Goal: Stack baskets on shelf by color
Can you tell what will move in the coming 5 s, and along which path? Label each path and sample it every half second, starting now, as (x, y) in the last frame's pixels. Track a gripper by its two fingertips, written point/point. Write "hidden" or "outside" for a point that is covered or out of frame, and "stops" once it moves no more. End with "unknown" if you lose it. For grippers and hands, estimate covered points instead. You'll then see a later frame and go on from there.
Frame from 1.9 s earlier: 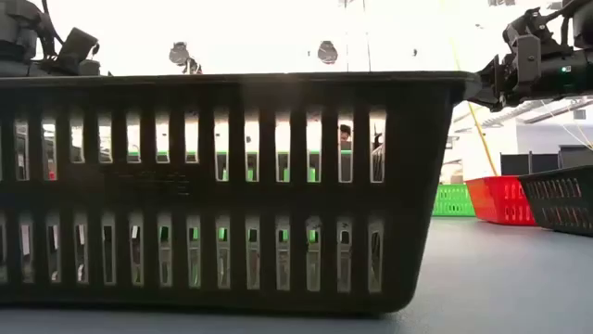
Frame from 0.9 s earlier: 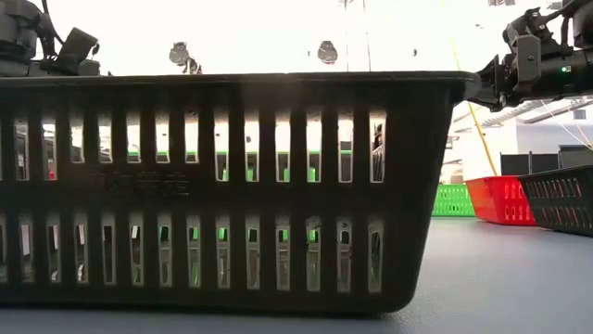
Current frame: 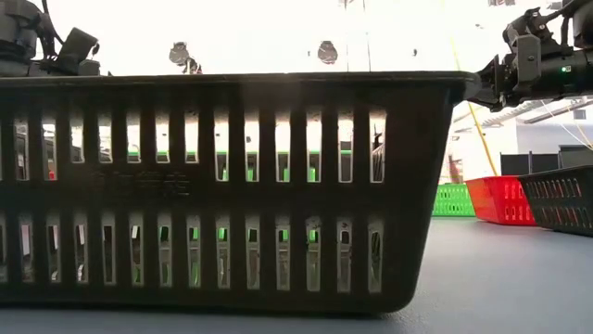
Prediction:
robot's left gripper: (157, 103)/(157, 103) (157, 103)/(157, 103) (157, 102)/(157, 102) (157, 99)/(157, 99) (157, 93)/(157, 93) (154, 91)/(156, 91) (159, 89)/(164, 86) (166, 93)/(169, 88) (190, 92)/(193, 89) (193, 86)/(195, 82) (197, 72)/(200, 65)
robot's right gripper: (442, 99)/(442, 99) (442, 99)/(442, 99) (441, 91)/(441, 91) (442, 87)/(442, 87) (442, 81)/(446, 89) (436, 62)/(439, 74) (426, 64)/(429, 76) (424, 36)/(424, 48) (396, 90)/(403, 94) (414, 136)/(418, 139) (474, 154)/(479, 158)

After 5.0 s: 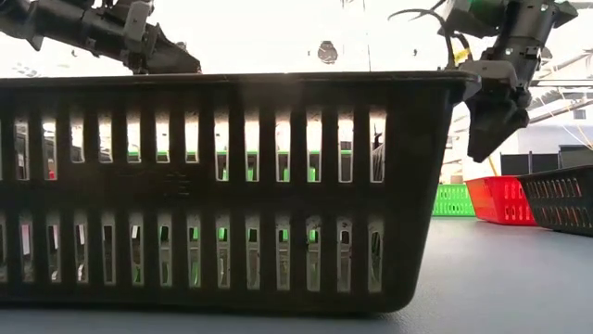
red plastic basket: (508, 200) (508, 200) (508, 200) (483, 199) (467, 199) (467, 199) (443, 162) (419, 125) (378, 133) hidden hidden
robot's left gripper: (197, 72)/(200, 65) (195, 79)/(197, 73) (187, 99)/(188, 96) (185, 104)/(185, 101) (185, 104)/(185, 102) (186, 101)/(187, 98) (186, 101)/(187, 98) (181, 111)/(182, 108) (179, 114)/(180, 109) (184, 106)/(185, 102) (183, 106)/(185, 102)
robot's right gripper: (474, 154)/(479, 158) (496, 159)/(497, 158) (493, 186)/(492, 182) (451, 182)/(453, 182) (436, 158)/(436, 159) (480, 169)/(466, 174) (482, 178)/(476, 180) (417, 74)/(416, 75) (352, 84)/(352, 84) (351, 146)/(351, 146) (353, 151)/(353, 148)

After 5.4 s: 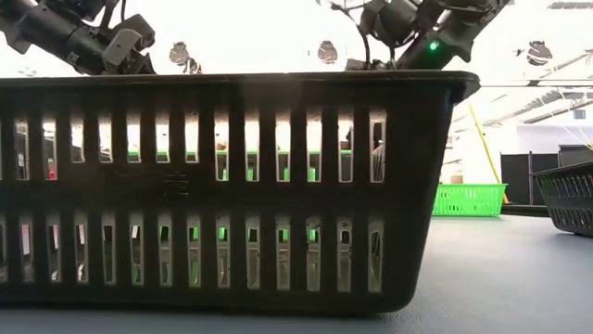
green plastic basket: (462, 200) (462, 200) (462, 200) (462, 200) (465, 200) (468, 196) (459, 187) (417, 108) (377, 53) (340, 93) (302, 133)
robot's left gripper: (181, 109)/(182, 104) (177, 106)/(177, 99) (174, 110)/(170, 105) (172, 113)/(169, 109) (172, 114)/(170, 109) (169, 117)/(168, 113) (169, 119)/(166, 115) (171, 116)/(169, 114) (176, 109)/(174, 106) stops
robot's right gripper: (343, 146)/(344, 136) (344, 79)/(350, 70) (438, 97)/(449, 93) (484, 176)/(494, 173) (487, 185)/(493, 184) (488, 194)/(489, 194) (484, 194)/(485, 194) (452, 105)/(452, 105) (385, 38)/(385, 38) (299, 70)/(299, 70) (286, 116)/(286, 116)

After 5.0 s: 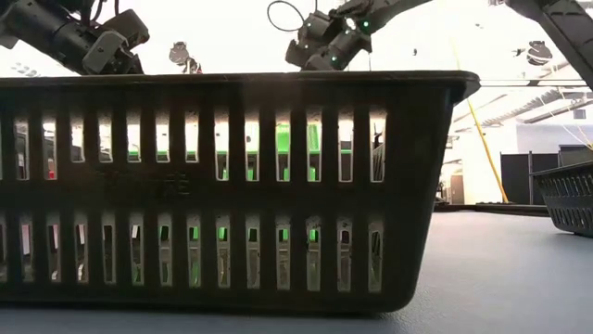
green plastic basket: (302, 133) (302, 153) (304, 173) stops
robot's left gripper: (174, 111)/(174, 107) (174, 111)/(174, 108) (174, 112)/(173, 109) (173, 113)/(172, 110) (168, 120)/(164, 121) (169, 119)/(166, 118) (170, 118)/(167, 117) (171, 116)/(169, 115) (171, 116)/(169, 115) (171, 116)/(169, 114) (166, 104)/(171, 104)
robot's right gripper: (286, 116)/(286, 116) (293, 135)/(293, 135) (295, 156)/(295, 156) (285, 144)/(289, 141) (284, 134)/(285, 134) (295, 156)/(295, 152) (303, 165)/(303, 165) (309, 167)/(309, 167) (309, 167)/(309, 167) (314, 168)/(314, 166) (304, 106)/(306, 106)

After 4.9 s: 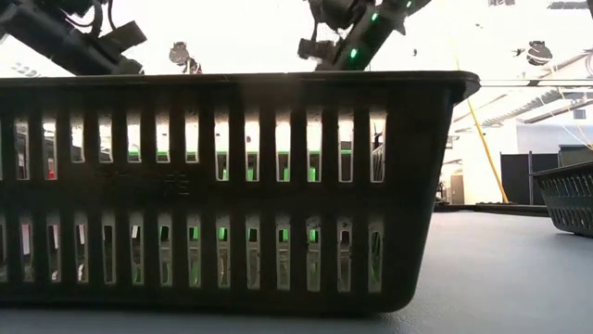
black plastic basket: (590, 199) (590, 199) (590, 199) (590, 199) (591, 197) (587, 183) (547, 169) (476, 198) (471, 198) (423, 92) (331, 54)
black plastic basket: (208, 192) (208, 192) (208, 192) (208, 192) (208, 192) (208, 192) (188, 191) (107, 189) stops
robot's left gripper: (164, 110)/(169, 111) (176, 57)/(181, 54) (182, 83)/(185, 77) (189, 78)/(189, 74) (199, 76)/(199, 78) (189, 85)/(188, 87) (188, 84)/(187, 83) (189, 71)/(186, 69) (195, 65)/(195, 61) (194, 63)/(193, 58) (207, 64)/(209, 67)
robot's right gripper: (303, 123)/(306, 122) (389, 79)/(388, 86) (338, 23)/(326, 34) (512, 90)/(490, 96) outside outside outside (591, 135)/(545, 129) (566, 187)/(528, 177) outside (323, 32)/(323, 32)

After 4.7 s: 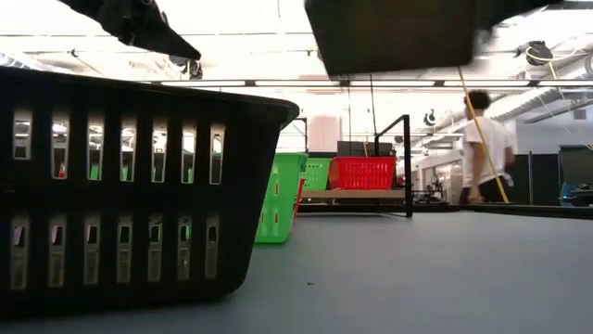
black plastic basket: (393, 20) (289, 76) (225, 129) (222, 151) (222, 162) hidden hidden hidden hidden hidden hidden
robot's left gripper: (202, 56)/(201, 56) (199, 68)/(205, 71) (188, 79)/(192, 82) (191, 73)/(196, 76) (195, 67)/(199, 70) (195, 67)/(200, 69) (195, 67)/(199, 70) (193, 70)/(198, 73) (194, 70)/(198, 73) (197, 64)/(201, 67) (197, 63)/(201, 67)
robot's right gripper: (484, 19)/(483, 19) (278, 82)/(278, 82) (231, 119)/(231, 119) (232, 149)/(232, 149) (238, 157)/(238, 157) (246, 171)/(249, 170) (241, 147)/(245, 146) (288, 144)/(291, 143) (298, 172)/(299, 171) (299, 145)/(300, 145) (301, 153)/(301, 153)

